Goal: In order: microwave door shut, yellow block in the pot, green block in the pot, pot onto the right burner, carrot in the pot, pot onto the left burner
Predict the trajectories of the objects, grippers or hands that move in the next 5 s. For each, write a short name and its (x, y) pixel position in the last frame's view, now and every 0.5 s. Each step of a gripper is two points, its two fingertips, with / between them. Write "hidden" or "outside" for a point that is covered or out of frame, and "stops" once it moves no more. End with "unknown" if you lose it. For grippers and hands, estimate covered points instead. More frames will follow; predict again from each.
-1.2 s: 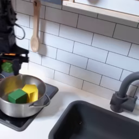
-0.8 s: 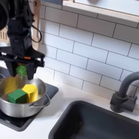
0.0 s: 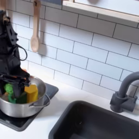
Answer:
orange toy carrot: (15, 82) (20, 85) (22, 87) (24, 86) (24, 86) (24, 86) (24, 86) (26, 84) (28, 81) (26, 81) (23, 79)
silver metal pot: (22, 96) (22, 96) (22, 96) (22, 96) (22, 96) (22, 96) (22, 96) (22, 96) (22, 96) (18, 93) (13, 90)
green block: (18, 97) (18, 97) (18, 97) (18, 97) (18, 97) (18, 97) (18, 97) (18, 97) (18, 97) (13, 95) (8, 92)
yellow block: (30, 93) (30, 93) (30, 93) (30, 93) (30, 93) (30, 93) (30, 93) (30, 93) (30, 93) (26, 91) (21, 89)
gripper: (9, 90)/(20, 92) (14, 91)/(25, 94) (15, 80)/(32, 84) (9, 70)/(26, 74) outside/(15, 72) outside/(4, 74) (4, 80)/(4, 80) (8, 87)/(8, 87) (10, 87)/(10, 87) (6, 83)/(6, 83) outside

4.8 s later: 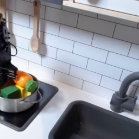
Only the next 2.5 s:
orange toy carrot: (25, 80) (20, 78) (14, 75) (6, 72) (1, 71) (1, 71)
silver metal pot: (16, 92) (11, 89) (7, 85) (4, 82) (1, 79) (1, 78)
green block: (11, 93) (5, 90) (2, 87) (0, 84) hidden hidden
yellow block: (23, 90) (18, 87) (12, 84) (5, 81) (1, 79) (0, 79)
gripper: (2, 80)/(2, 80) outside outside outside outside outside

